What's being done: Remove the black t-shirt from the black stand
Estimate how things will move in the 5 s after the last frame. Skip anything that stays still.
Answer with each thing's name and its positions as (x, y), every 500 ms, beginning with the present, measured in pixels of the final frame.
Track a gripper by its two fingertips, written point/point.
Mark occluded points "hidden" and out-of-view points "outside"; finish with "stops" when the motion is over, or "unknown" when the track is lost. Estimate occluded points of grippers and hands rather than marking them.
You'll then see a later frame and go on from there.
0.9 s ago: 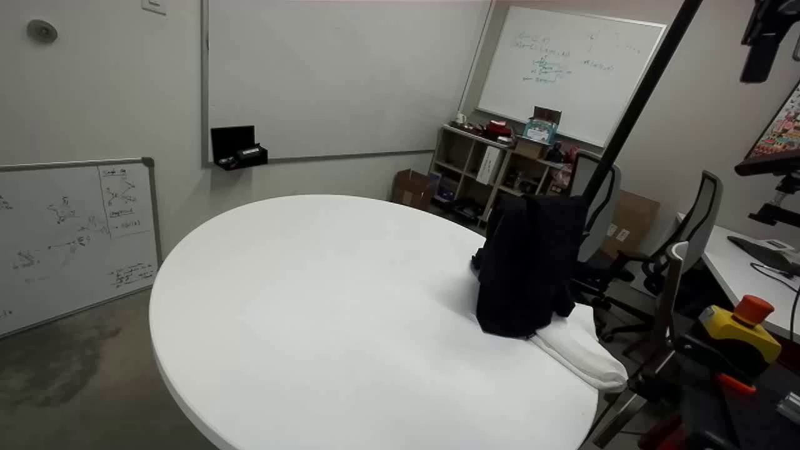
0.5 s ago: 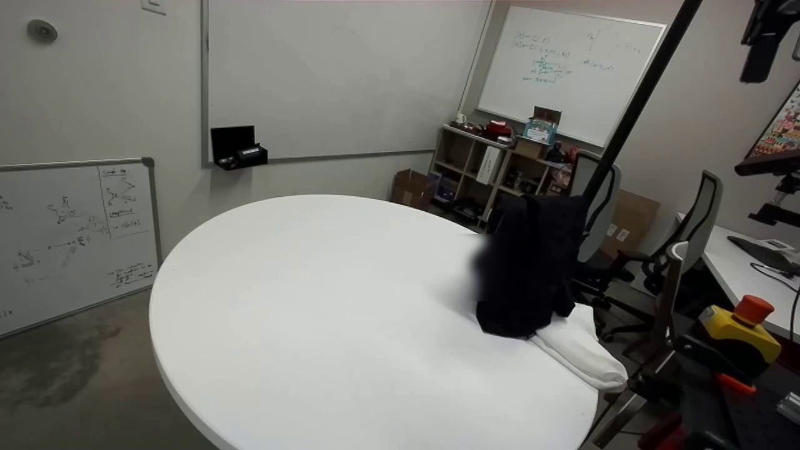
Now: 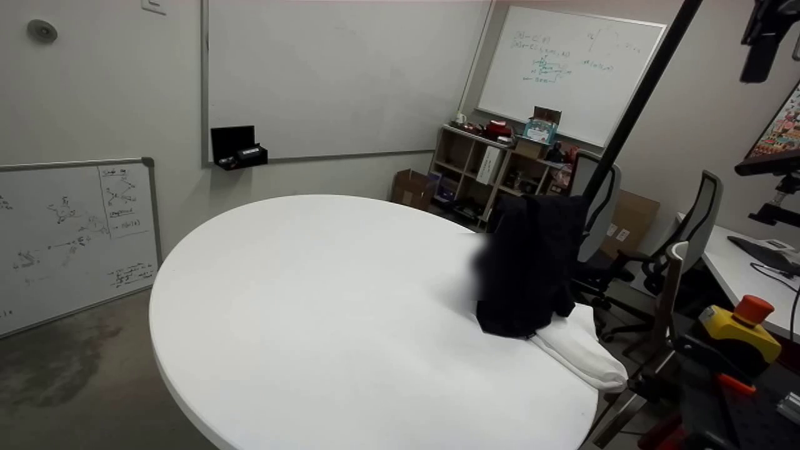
black t-shirt: (529, 265) (529, 265) (529, 265) (529, 265) (529, 265) (529, 265) (529, 265) (529, 265) (529, 265) (529, 263) (524, 232)
gripper: (751, 83)/outside (710, 71)/(731, 51) (629, 76)/(615, 58) (592, 123)/(560, 112) (588, 162)/(549, 154) (585, 185)/(545, 178) (576, 196)/(538, 188) (571, 203)/(533, 194) (557, 207)/(537, 202) (553, 206)/(548, 205) (538, 165)/(534, 163)

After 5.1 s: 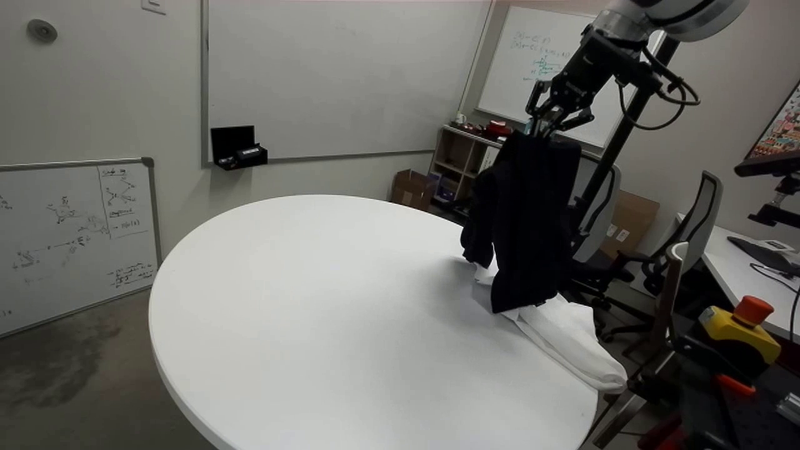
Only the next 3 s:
black t-shirt: (522, 221) (492, 166) (486, 179) (512, 300) (471, 341) (434, 360) (421, 366)
gripper: (535, 145)/(531, 142) (538, 59)/(534, 54) (557, 35)/(554, 27) (566, 148)/(564, 144) (516, 214)/(514, 215) (508, 220)/(498, 226) (531, 209)/(511, 213)

